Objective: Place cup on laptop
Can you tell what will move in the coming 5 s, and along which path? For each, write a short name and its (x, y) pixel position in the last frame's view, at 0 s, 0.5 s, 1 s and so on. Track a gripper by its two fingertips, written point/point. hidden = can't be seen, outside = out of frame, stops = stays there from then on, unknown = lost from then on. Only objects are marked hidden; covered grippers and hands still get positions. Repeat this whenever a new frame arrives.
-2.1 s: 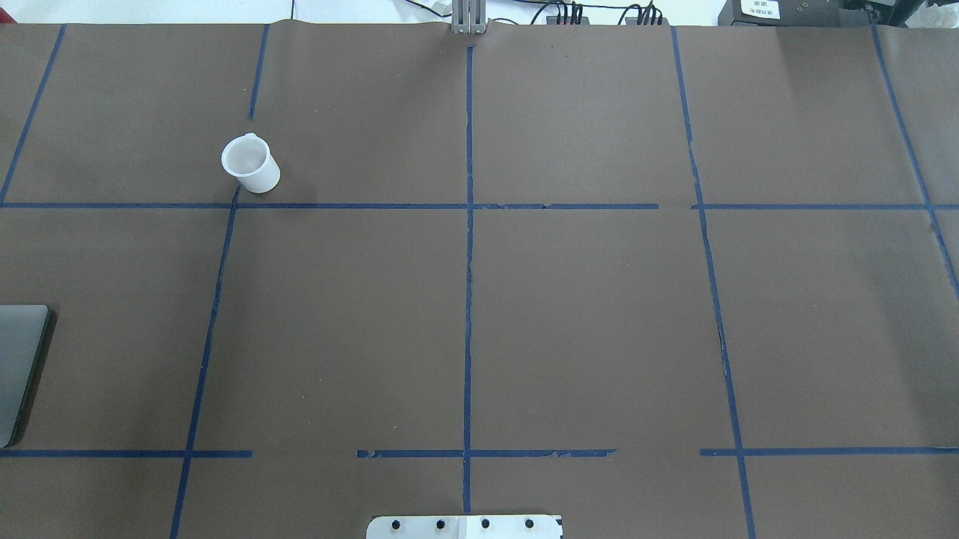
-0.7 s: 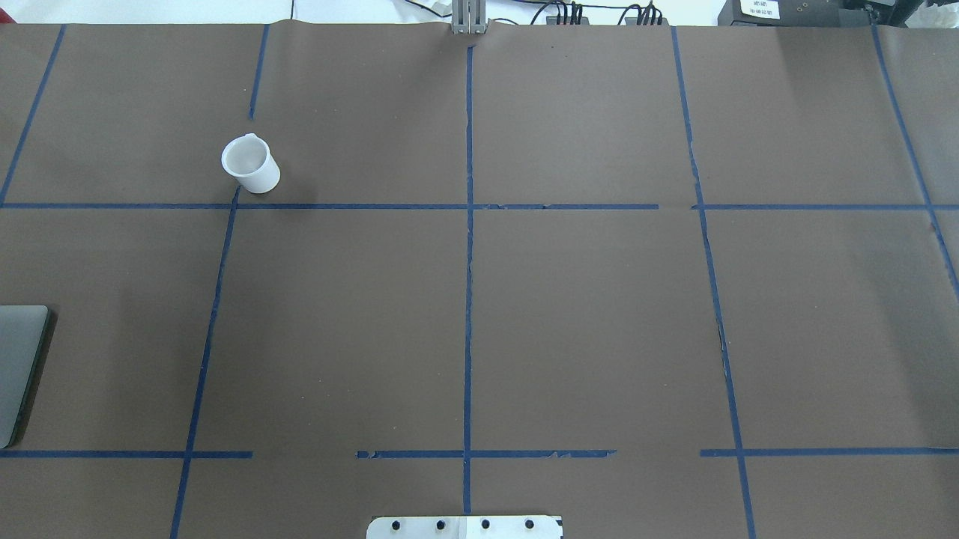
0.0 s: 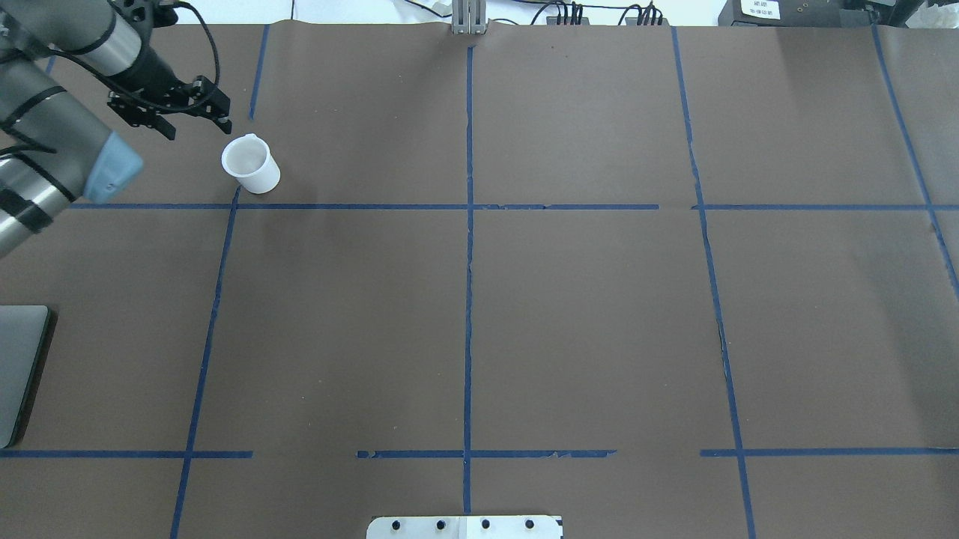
black robot gripper: (171, 136)/(228, 130) (212, 130)/(263, 124) (225, 144)/(268, 138) (226, 140)/(255, 136) (227, 136)/(241, 134) outside outside outside outside outside outside

